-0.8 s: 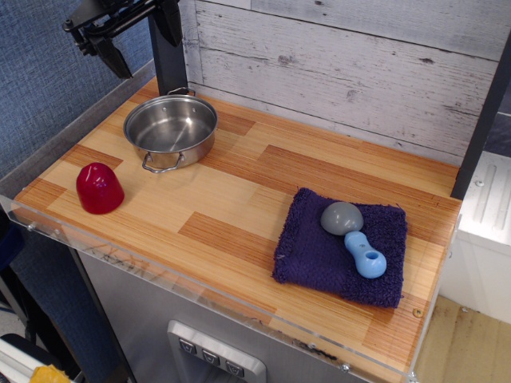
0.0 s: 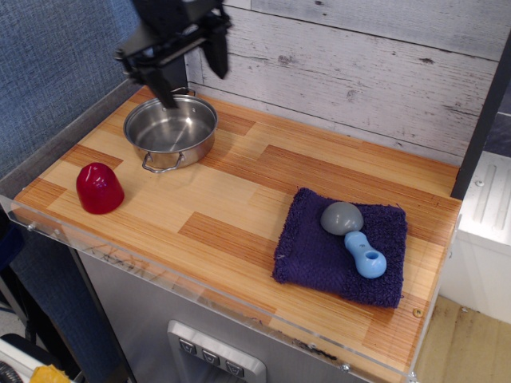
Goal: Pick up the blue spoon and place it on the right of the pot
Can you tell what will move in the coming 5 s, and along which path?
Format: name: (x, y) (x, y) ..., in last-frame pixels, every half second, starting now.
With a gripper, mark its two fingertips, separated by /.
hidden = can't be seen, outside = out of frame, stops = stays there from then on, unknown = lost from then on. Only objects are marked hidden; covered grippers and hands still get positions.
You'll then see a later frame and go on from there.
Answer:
blue spoon with gray bowl: (353, 238) (353, 238) (353, 238) (353, 238) (353, 238) (349, 234) (345, 230) (317, 178) (289, 125) (265, 109) (257, 121)
black robot gripper: (172, 107)/(222, 77) (229, 166)/(286, 139) (273, 212)/(337, 189) (300, 239)/(367, 220) (327, 265)/(398, 251) (331, 260)/(381, 250) (335, 255)/(365, 249) (308, 201)/(336, 194) (281, 148)/(307, 139) (257, 129)/(281, 119) (249, 141)/(276, 130)

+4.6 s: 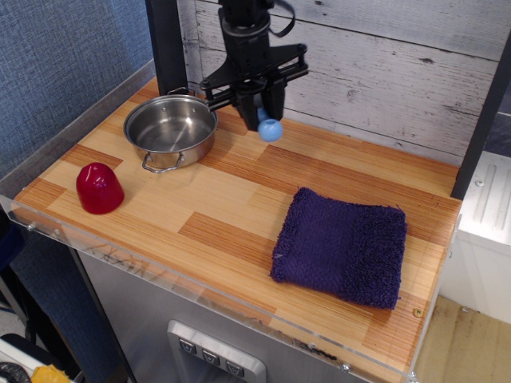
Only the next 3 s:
blue spoon with gray bowl: (260, 110) (256, 123) (252, 137) (251, 142) stops
black robot gripper: (253, 130)/(276, 120) (248, 144)/(276, 132) (243, 157)/(276, 144) (240, 156)/(279, 139) (238, 146)/(283, 122) (241, 120)/(289, 91) (244, 100)/(294, 66)

